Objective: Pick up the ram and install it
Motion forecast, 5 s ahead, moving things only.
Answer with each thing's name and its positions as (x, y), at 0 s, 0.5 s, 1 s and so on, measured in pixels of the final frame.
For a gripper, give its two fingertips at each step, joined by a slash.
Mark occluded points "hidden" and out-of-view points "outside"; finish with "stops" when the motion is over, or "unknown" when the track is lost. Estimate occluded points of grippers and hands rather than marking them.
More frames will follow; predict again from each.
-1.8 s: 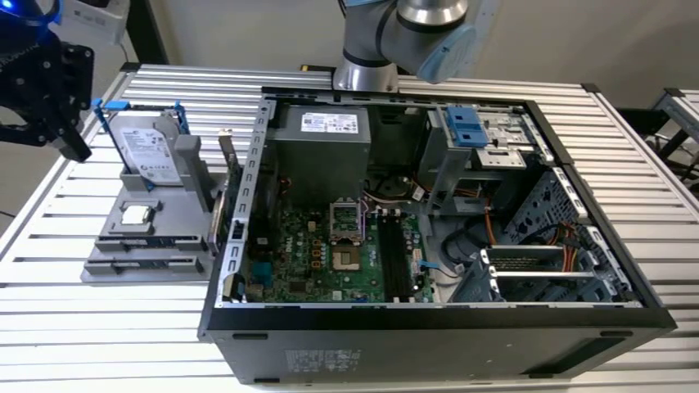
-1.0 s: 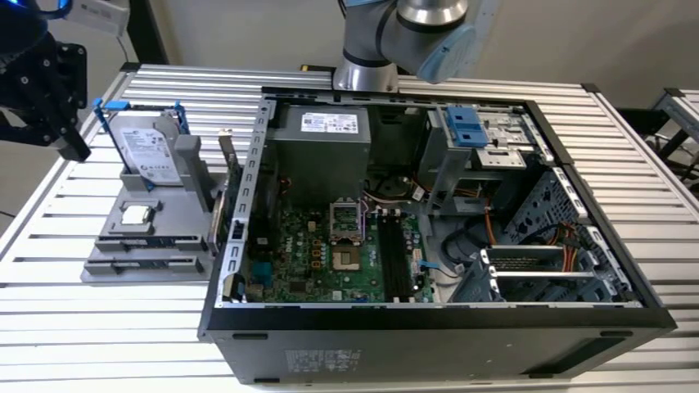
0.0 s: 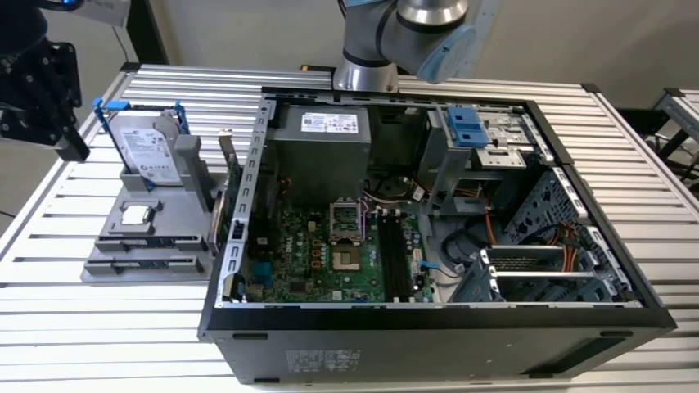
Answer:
gripper: (79, 158)/(79, 158) (79, 158)/(79, 158) (78, 158)/(78, 158) (79, 159)/(79, 159) (83, 164)/(83, 164) (84, 165)/(84, 165) (87, 151)/(76, 174) (92, 128)/(63, 189) (92, 128)/(63, 189) (95, 133)/(66, 193) (98, 138)/(69, 198)

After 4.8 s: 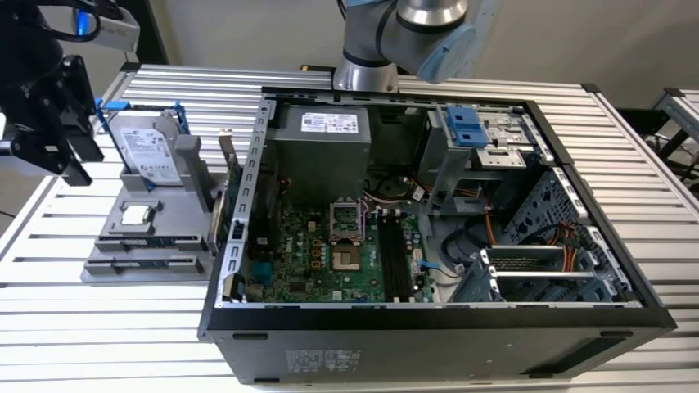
gripper: (97, 136)/(68, 196) (99, 141)/(70, 201) (100, 146)/(71, 206) (101, 150)/(73, 211) (103, 155)/(75, 215) (105, 160)/(78, 221) (108, 165)/(81, 225) (110, 171)/(84, 231) (111, 177)/(86, 237) (113, 182)/(88, 242) (114, 187)/(90, 247)

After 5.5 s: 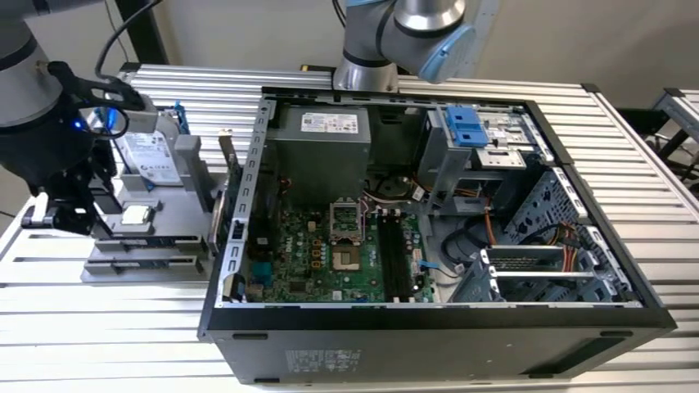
gripper: (116, 191)/(92, 251) (118, 195)/(95, 254) (121, 199)/(98, 258) (123, 203)/(100, 262) (125, 208)/(103, 266) (128, 212)/(106, 270) (130, 215)/(109, 273) (131, 219)/(111, 277) (133, 223)/(113, 280) (135, 226)/(114, 282) (136, 229)/(115, 286)

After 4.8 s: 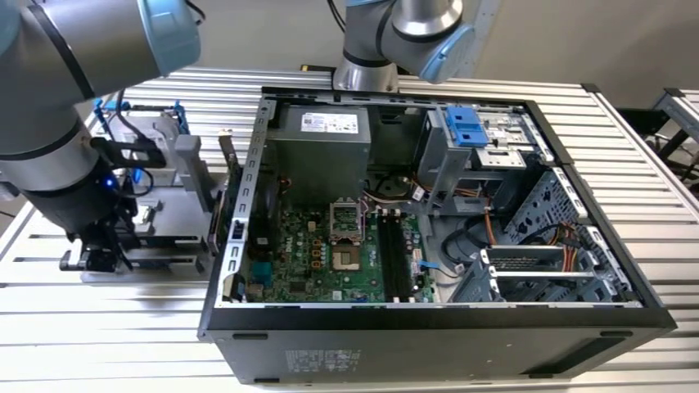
gripper: (136, 228)/(115, 284) (137, 230)/(116, 287) (138, 232)/(118, 288) (138, 233)/(118, 289) (138, 233)/(118, 289) (137, 233)/(118, 289) (137, 233)/(118, 289) (132, 264)/(132, 264) stops

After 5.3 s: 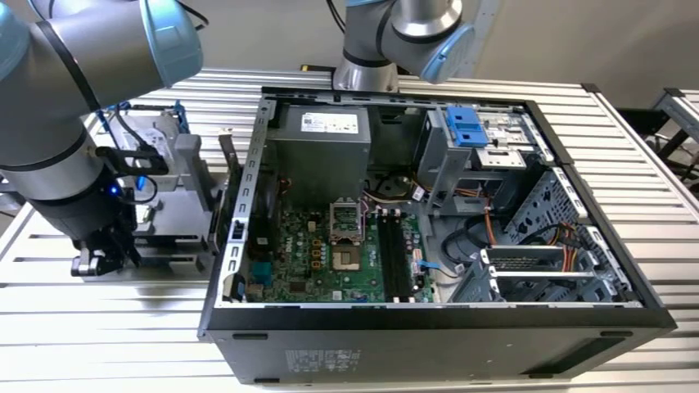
RAM stick: (143, 265) (142, 263) (141, 260) (140, 257) (139, 255) (137, 252) (135, 249) (133, 246) (132, 244) (130, 240) (127, 236)
gripper: (132, 264)/(132, 264) (132, 264)/(132, 264) (130, 262)/(130, 262) (128, 259)/(128, 259) (126, 257)/(126, 257) (124, 254)/(124, 254) (123, 252)/(123, 252) (121, 249)/(121, 249) (118, 245)/(118, 245) (116, 242)/(116, 242) (113, 238)/(113, 238)

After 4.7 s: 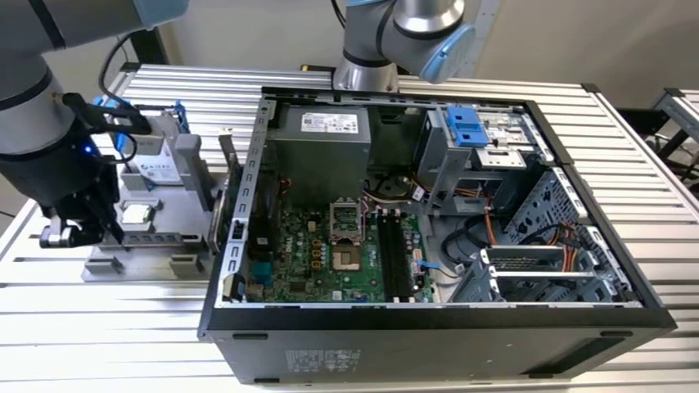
RAM stick: (129, 239) (126, 235) (123, 229) (119, 224) (116, 218) (109, 210) (103, 202) (97, 195) (93, 189) (86, 182) (81, 175)
gripper: (115, 241)/(115, 241) (111, 236)/(111, 236) (106, 230)/(106, 230) (103, 224)/(103, 224) (98, 219)/(98, 219) (93, 212)/(93, 212) (88, 205)/(88, 205) (83, 198)/(83, 198) (78, 191)/(78, 191) (72, 183)/(72, 183) (66, 174)/(66, 174)

